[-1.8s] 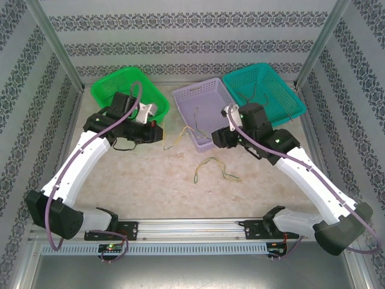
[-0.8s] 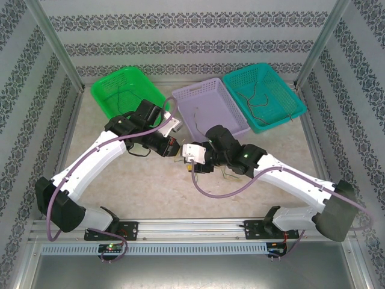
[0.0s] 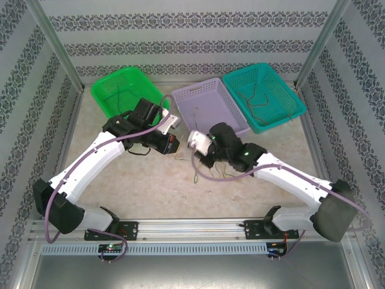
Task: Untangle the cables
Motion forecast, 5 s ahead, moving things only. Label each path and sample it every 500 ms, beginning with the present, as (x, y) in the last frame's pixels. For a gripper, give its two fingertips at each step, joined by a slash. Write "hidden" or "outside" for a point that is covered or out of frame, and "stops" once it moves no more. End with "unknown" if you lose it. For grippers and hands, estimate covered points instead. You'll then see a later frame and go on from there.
yellow-green cable: (200, 160) (214, 140) (234, 123) (220, 130) (208, 133) (208, 124) (208, 115) (201, 107) (197, 106) (192, 109) (192, 110)
robot's left gripper: (179, 148)/(179, 148) (168, 139)/(168, 139) (134, 128)/(134, 128) (150, 113)/(152, 111) (169, 118)/(173, 115) (166, 120)/(171, 117) (166, 122)/(171, 119) (164, 124)/(168, 121) (162, 124)/(167, 121) (161, 128)/(167, 124) (166, 152)/(173, 148)
robot's right gripper: (194, 150)/(194, 150) (269, 125)/(269, 125) (273, 145)/(273, 145) (266, 130)/(266, 131) (261, 125)/(261, 126) (252, 121)/(252, 121) (241, 110)/(241, 110) (230, 113)/(230, 113) (226, 114)/(231, 114) (227, 108)/(238, 107) (219, 153)/(230, 152)

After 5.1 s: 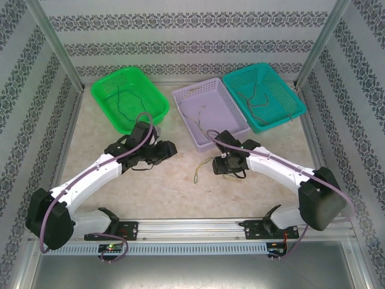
yellow-green cable: (215, 169) (213, 170) (203, 152) (196, 152) (193, 153) (186, 147) (177, 136) (167, 125) (164, 116) (162, 109) (155, 101)
robot's left gripper: (169, 156)/(176, 152) (173, 157)/(180, 154) (173, 135)/(182, 130) (183, 142)/(192, 138) (191, 146)/(193, 145) (188, 136)/(188, 136) (186, 120)/(186, 120) (156, 81)/(156, 81) (145, 61)/(145, 60) (148, 61)/(148, 61) (147, 73)/(147, 73)
robot's right gripper: (218, 169)/(229, 168) (220, 170)/(220, 170) (214, 155)/(215, 155) (206, 152)/(207, 152) (203, 156)/(204, 155) (200, 161)/(200, 161) (191, 168)/(191, 168) (185, 174)/(185, 174) (182, 167)/(182, 167) (189, 143)/(197, 137) (152, 123)/(165, 115)

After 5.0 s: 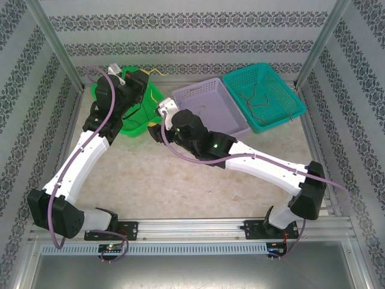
yellow-green cable: (155, 101) (157, 105) (158, 104) (158, 98) (159, 89) (162, 83) (166, 79) (170, 77) (170, 83) (170, 89) (181, 92)
robot's left gripper: (147, 73)/(147, 73) (141, 76)/(141, 76) (141, 78)/(141, 78) (137, 72)/(137, 72) (167, 50)/(167, 49) (169, 43)/(169, 43) (169, 42)/(169, 42) (157, 40)/(157, 40) (163, 59)/(163, 58) (158, 65)/(162, 57) (150, 91)/(157, 76)
robot's right gripper: (152, 123)/(165, 115) (162, 118)/(175, 111) (168, 116)/(178, 112) (169, 116)/(170, 116) (162, 117)/(162, 117) (158, 115)/(158, 115) (162, 113)/(162, 113) (167, 127)/(176, 121) (161, 101)/(175, 92) (166, 92)/(167, 92) (195, 84)/(195, 84)

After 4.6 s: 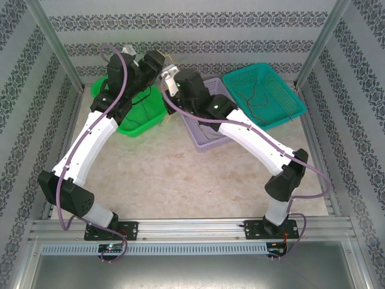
yellow-green cable: (170, 89) (183, 92) (195, 96) (208, 99) (205, 106) (203, 115) (203, 117) (204, 119) (205, 120) stops
robot's left gripper: (157, 66)/(162, 56) (151, 92)/(157, 77) (160, 107)/(168, 91) (160, 112)/(167, 97) (162, 111)/(169, 97) (164, 111)/(171, 97) (161, 115)/(170, 101) (160, 118)/(169, 104) (159, 122)/(168, 110) stops
robot's right gripper: (166, 92)/(167, 92) (195, 84)/(196, 84) (224, 63)/(225, 63) (218, 88)/(218, 89) (215, 116)/(218, 119) (209, 120)/(214, 123) (224, 104)/(233, 110) (229, 107)/(231, 109) (219, 109)/(219, 109) (223, 121)/(228, 122) (227, 109)/(237, 110)

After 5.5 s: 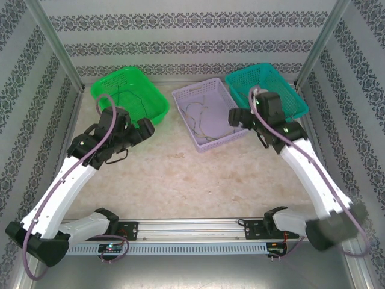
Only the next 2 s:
robot's left gripper: (129, 139)/(150, 128) (95, 159)/(118, 154) (109, 144)/(130, 142) (110, 139)/(130, 137) unknown
robot's right gripper: (234, 114)/(257, 115) (264, 148)/(286, 152) (256, 135)/(276, 137) (251, 131)/(271, 132) unknown

